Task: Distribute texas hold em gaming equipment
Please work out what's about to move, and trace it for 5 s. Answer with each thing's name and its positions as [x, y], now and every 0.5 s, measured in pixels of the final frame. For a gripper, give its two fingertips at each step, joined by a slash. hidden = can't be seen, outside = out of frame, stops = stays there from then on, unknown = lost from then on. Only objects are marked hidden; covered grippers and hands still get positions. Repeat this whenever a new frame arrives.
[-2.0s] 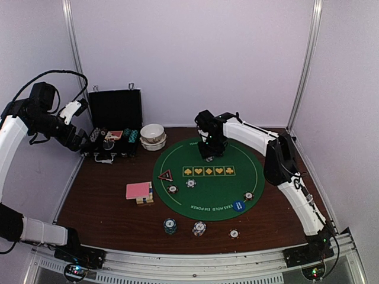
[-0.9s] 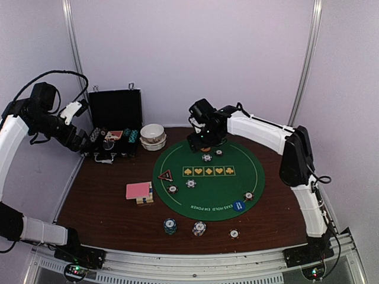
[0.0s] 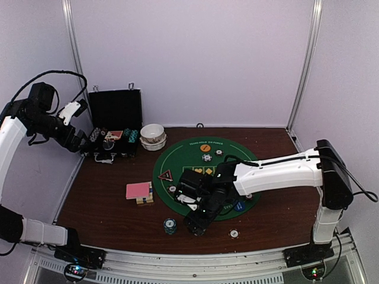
robot's right gripper: [190, 231]/[204, 217] [193, 234]/[204, 221] [195, 233]/[203, 224] [196, 232]/[202, 225] [196, 233]/[202, 226] [197, 233]/[203, 226] [188, 206]/[195, 200] [187, 176]/[194, 172] [188, 182]/[195, 178] [188, 182]/[195, 178] [190, 185]/[199, 179]

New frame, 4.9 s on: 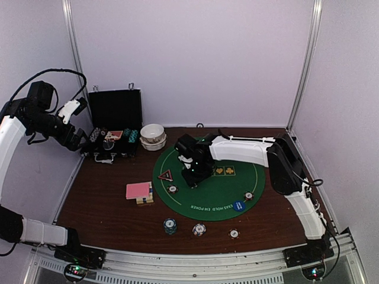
white and blue poker chip: [192, 184] hidden hidden hidden hidden hidden hidden hidden hidden [178, 182] [178, 182]
robot's right gripper: [190, 184]/[199, 179] [188, 187]/[198, 182] [187, 189]/[197, 184] [183, 191]/[193, 187] [183, 190]/[194, 185] [183, 189]/[193, 184] [178, 188]/[186, 184] [176, 186]/[184, 182] [189, 197]/[202, 188] [191, 236]/[204, 221] [192, 236]/[203, 223]

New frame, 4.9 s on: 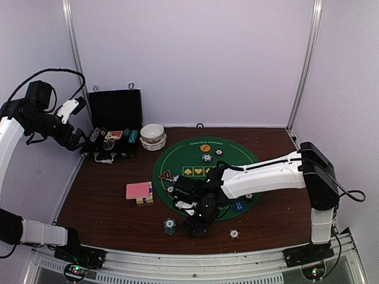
robot's right gripper: [191, 236]/[203, 222] [193, 234]/[202, 225] [195, 232]/[201, 225] [199, 221]/[206, 214] [219, 212]/[227, 207] [221, 213]/[228, 207] [198, 204]/[212, 192] [166, 225]/[181, 208] [164, 227]/[177, 212] [166, 230]/[176, 218] [167, 228]/[174, 220]

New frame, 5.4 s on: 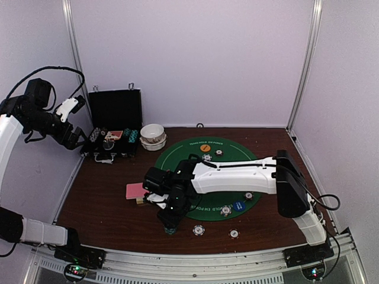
robot's right gripper: [168, 227]/[174, 219] [181, 187]/[188, 181] [219, 147]/[227, 145] [226, 155]/[233, 153] [225, 154]/[232, 153] [222, 158]/[232, 156] [221, 159]/[231, 156] [221, 159]/[229, 157] [221, 159]/[231, 156] [216, 165]/[228, 161] [207, 167]/[213, 165]

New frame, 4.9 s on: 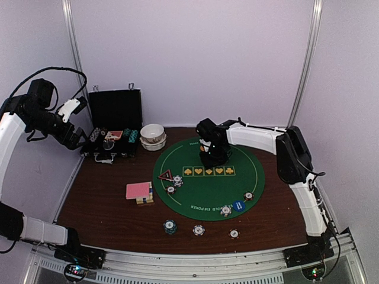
robot's right gripper: [207, 168]/[215, 165] [208, 164]/[212, 163] [206, 161]/[210, 160] [195, 173]/[209, 168] [165, 226]/[179, 209] [165, 231]/[176, 215] [166, 231]/[174, 219] [167, 229]/[173, 221] [167, 221]/[173, 214] [173, 200]/[180, 194] [175, 197]/[182, 192]

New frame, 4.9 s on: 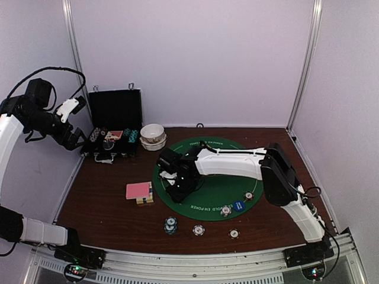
robot's right gripper: [176, 200]/[182, 194] [174, 197]/[184, 190] [171, 198]/[184, 186] [163, 227]/[178, 209] [164, 233]/[177, 214] [166, 234]/[176, 218] [168, 231]/[174, 221] [169, 230]/[174, 222] [167, 223]/[172, 215] [200, 205]/[207, 199] [212, 203]/[220, 198]

